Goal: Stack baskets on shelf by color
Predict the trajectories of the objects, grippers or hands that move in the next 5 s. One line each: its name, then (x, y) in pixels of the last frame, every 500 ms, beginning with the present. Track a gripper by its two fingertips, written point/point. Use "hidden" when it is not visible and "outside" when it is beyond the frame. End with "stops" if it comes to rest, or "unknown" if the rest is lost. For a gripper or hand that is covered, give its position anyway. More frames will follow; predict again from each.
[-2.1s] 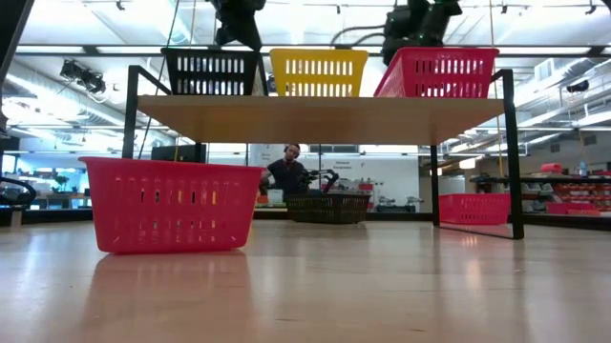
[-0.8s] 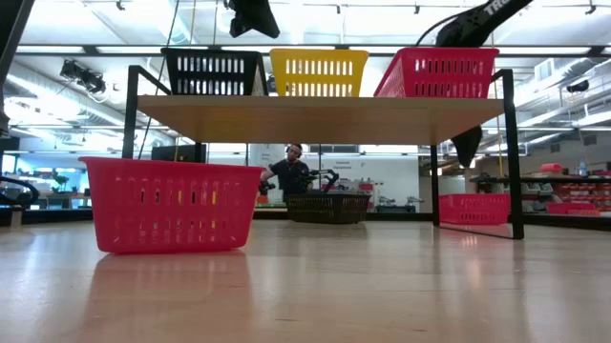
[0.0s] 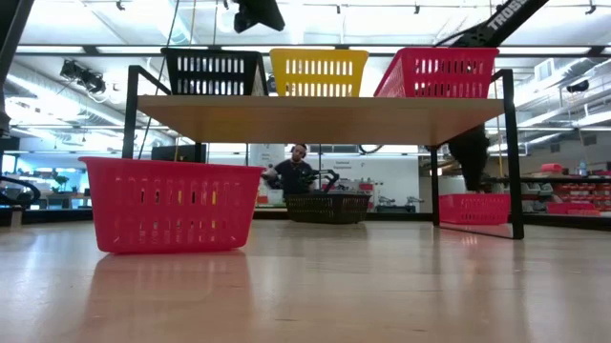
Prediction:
pink plastic basket: (475, 209) (475, 209) (469, 172) (463, 136) (432, 32) (429, 28) (442, 37) (448, 43) (430, 64) (426, 70) (426, 70)
robot's left gripper: (282, 28)/(283, 25) (285, 24)/(285, 21) (285, 22)/(286, 20) (289, 23)/(290, 21) (293, 22)/(294, 20) (287, 28)/(289, 24) (294, 17)/(297, 11) (296, 12)/(299, 5) (296, 12)/(299, 5) (299, 5)/outside outside
robot's right gripper: (468, 188)/(470, 189) (486, 202)/(486, 201) (486, 192)/(486, 192) (457, 109)/(457, 109) (428, 8)/(428, 9) outside outside (463, 1)/(462, 4) outside/(452, 10) outside outside

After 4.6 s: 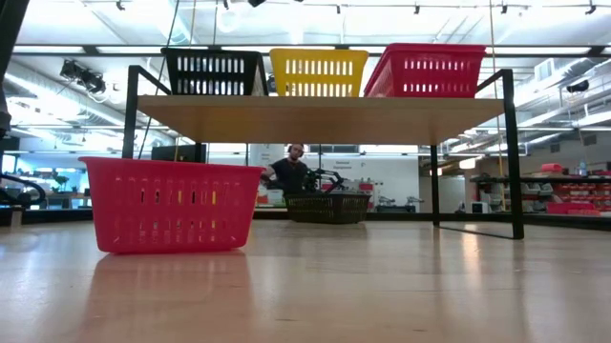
yellow plastic basket: (214, 210) (214, 210) (214, 210) (214, 210) (214, 210) (214, 210) (214, 210) (214, 210) (214, 210) (220, 208) (223, 198)
robot's left gripper: outside outside outside (240, 32)/(244, 26) (232, 104)/(237, 99) (213, 143)/(221, 142) (193, 168)/(204, 167) (201, 184)/(211, 186) (201, 196)/(210, 200) (199, 202)/(201, 202) (214, 177)/(214, 177)

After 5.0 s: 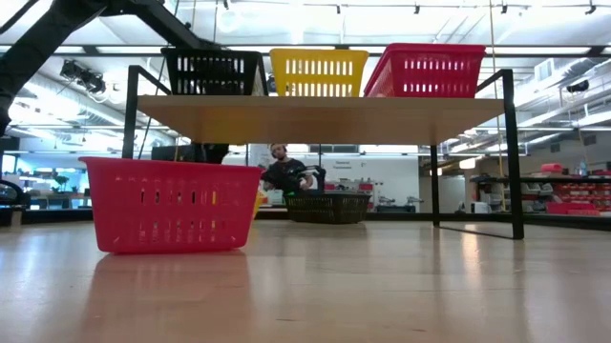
yellow plastic basket: (223, 198) hidden (274, 86) (281, 78) (284, 62) (285, 43) (285, 27) (286, 30) (288, 40) (287, 37) (280, 28)
yellow plastic basket: (318, 73) (318, 73) (318, 73) (336, 65) stops
robot's left gripper: (214, 177)/(214, 177) (234, 116)/(235, 116) (255, 85)/(255, 85) (265, 72)/(266, 71) (263, 55)/(263, 54) (263, 41)/(264, 40) (266, 37)/(266, 35) (267, 35)/(267, 34) (268, 33)/(268, 31) (265, 28)/(265, 25) (263, 32)/(263, 30)
robot's right gripper: outside outside outside outside outside outside outside outside (319, 12)/(317, 14) (325, 21)/(325, 21) outside

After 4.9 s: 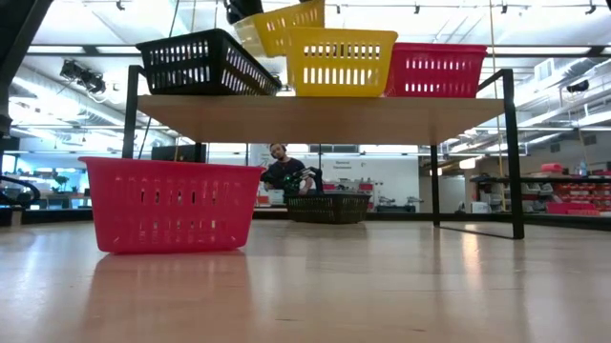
yellow plastic basket: (280, 28) (282, 29) (283, 29) (282, 29) (287, 28) (306, 15) (341, 15) (339, 30) (333, 34) (328, 38) (323, 44)
yellow plastic basket: (340, 63) (340, 63) (340, 63) (340, 63) (340, 63) (340, 63) (340, 63) (340, 63) (340, 63) (335, 64) (325, 66)
robot's left gripper: (264, 30)/(264, 28) (263, 32)/(263, 30) (264, 28)/(265, 26) (264, 29)/(264, 28) (262, 14)/(262, 10) (259, 15)/(260, 12) outside outside outside outside outside
robot's right gripper: outside outside (311, 6)/(309, 5) (312, 2)/(308, 2) (311, 33)/(310, 33) outside outside outside outside outside (324, 10)/(324, 10)

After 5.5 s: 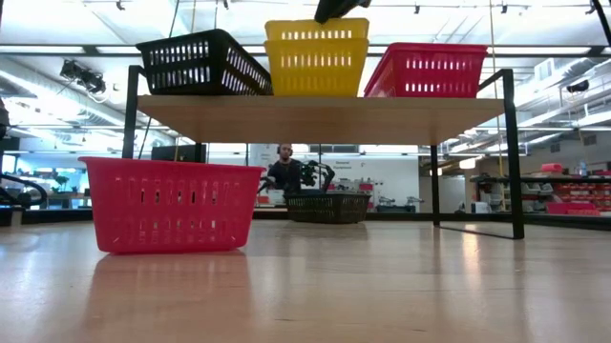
yellow plastic basket: (317, 50) (322, 59) (326, 65) stops
robot's left gripper: outside outside outside (216, 32)/(222, 27) (180, 88)/(190, 86) (138, 115)/(143, 111) (127, 152)/(125, 149) (129, 176)/(129, 180) (124, 198)/(125, 202) (124, 194)/(124, 194) (164, 112)/(164, 112)
robot's right gripper: (320, 18)/(321, 24) (336, 28)/(336, 35) outside outside outside outside outside outside outside outside outside

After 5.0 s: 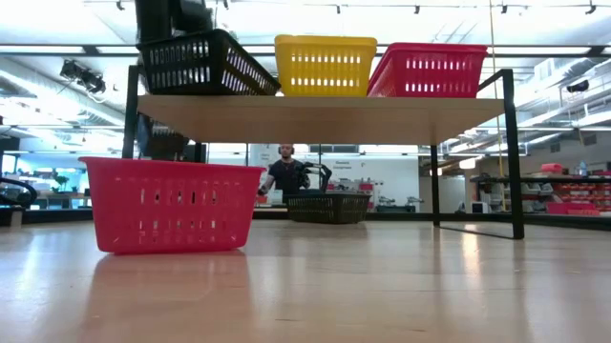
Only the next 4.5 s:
black plastic basket: (165, 136) (191, 93) (217, 49) (234, 23) (234, 22) (230, 16) (236, 4) hidden (210, 26) (202, 26)
robot's left gripper: (164, 112)/(164, 112) (191, 4)/(191, 3) outside outside outside outside outside outside outside outside

